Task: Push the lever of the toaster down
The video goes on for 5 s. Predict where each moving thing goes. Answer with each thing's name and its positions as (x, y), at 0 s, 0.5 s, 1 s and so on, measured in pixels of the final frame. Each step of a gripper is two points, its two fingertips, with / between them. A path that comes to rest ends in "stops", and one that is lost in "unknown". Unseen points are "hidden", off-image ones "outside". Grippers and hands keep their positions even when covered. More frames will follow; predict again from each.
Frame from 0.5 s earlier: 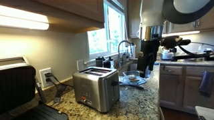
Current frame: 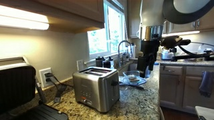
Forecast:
black toaster lever: (115, 83) (115, 83) (115, 83) (115, 83) (115, 83) (115, 83) (115, 84) (115, 85) (115, 90) (115, 93) (115, 93)
gripper: (150, 70)/(143, 77) (150, 70)/(142, 77) (142, 67)/(133, 72) (130, 70)/(125, 74) (124, 75)/(122, 76) (120, 79)/(120, 79) (117, 81)/(116, 81) (117, 85)/(116, 85) (118, 89)/(118, 90) (119, 93)/(119, 93) (119, 92)/(119, 92)

